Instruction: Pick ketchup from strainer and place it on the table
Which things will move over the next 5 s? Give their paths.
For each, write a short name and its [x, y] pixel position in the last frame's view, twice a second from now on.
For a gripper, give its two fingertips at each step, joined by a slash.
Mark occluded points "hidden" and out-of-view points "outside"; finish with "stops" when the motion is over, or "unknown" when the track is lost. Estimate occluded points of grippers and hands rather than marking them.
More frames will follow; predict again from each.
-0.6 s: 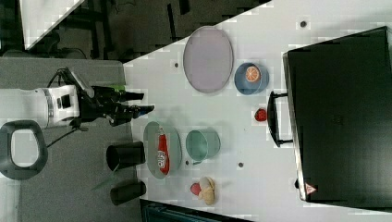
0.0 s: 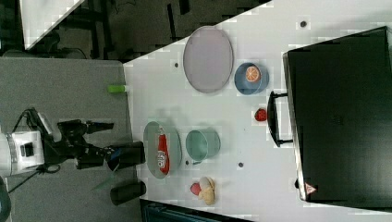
red ketchup bottle: [163, 153] [163, 153] [163, 153] [163, 153] [163, 153] [163, 153] [150, 155] [135, 158] [120, 158] [106, 150] [140, 137]
black robot gripper: [114, 126]/[119, 151] [106, 142]/[112, 154] [106, 155]/[113, 157] [136, 157]/[141, 159] [158, 158]/[161, 160] [164, 156]/[167, 158] [150, 159]/[153, 161] [133, 162]/[137, 164] [118, 161]/[122, 164] [107, 153]/[112, 155] [141, 142]/[146, 144]

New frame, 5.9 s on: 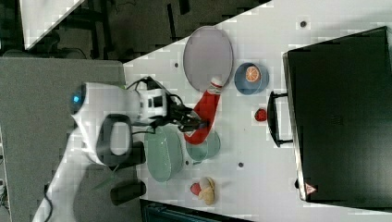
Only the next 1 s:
red ketchup bottle: [203, 114] [220, 121] [236, 127]
black robot gripper: [204, 121]/[209, 124] [220, 129]/[224, 132] [234, 136]/[238, 139]

